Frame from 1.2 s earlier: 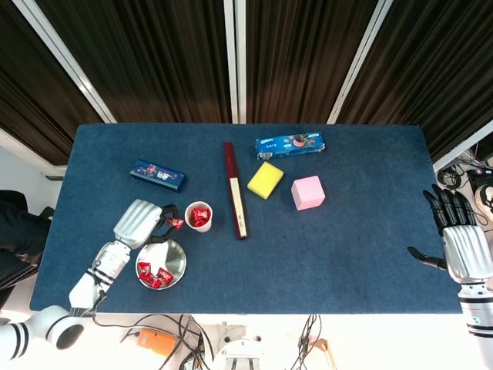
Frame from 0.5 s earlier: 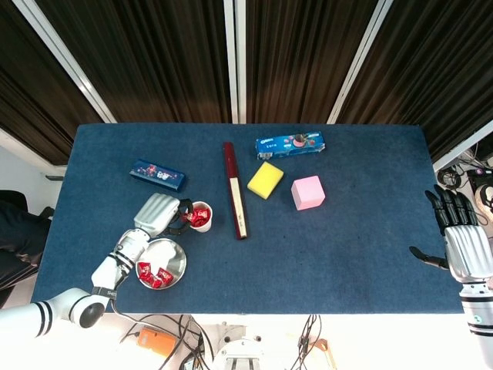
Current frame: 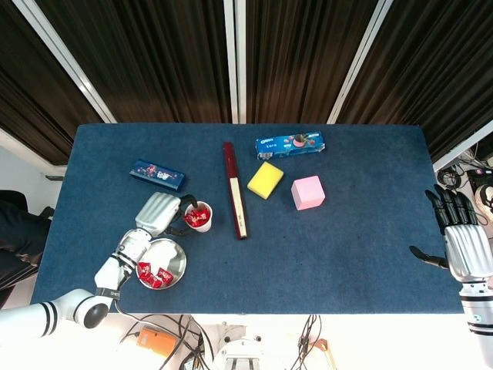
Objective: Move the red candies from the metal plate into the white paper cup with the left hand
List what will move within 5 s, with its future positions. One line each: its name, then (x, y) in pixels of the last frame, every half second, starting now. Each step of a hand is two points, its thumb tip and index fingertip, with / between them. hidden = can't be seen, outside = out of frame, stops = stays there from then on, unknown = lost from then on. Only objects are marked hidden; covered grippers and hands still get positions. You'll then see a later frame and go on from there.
red wrapped candy: (144, 270) (144, 270) (144, 270) (145, 269) (148, 268) (150, 267) (166, 238) (188, 214) (195, 210) stops
left robot hand: (190, 229)/(197, 207) (168, 241)/(172, 214) (148, 261)/(153, 232) (139, 281)/(147, 255) (148, 278)/(147, 259) (150, 274)/(149, 260) (166, 244)/(165, 230) (187, 221)/(187, 207) (196, 218)/(195, 204) (196, 221)/(196, 203) (190, 219)/(192, 197)

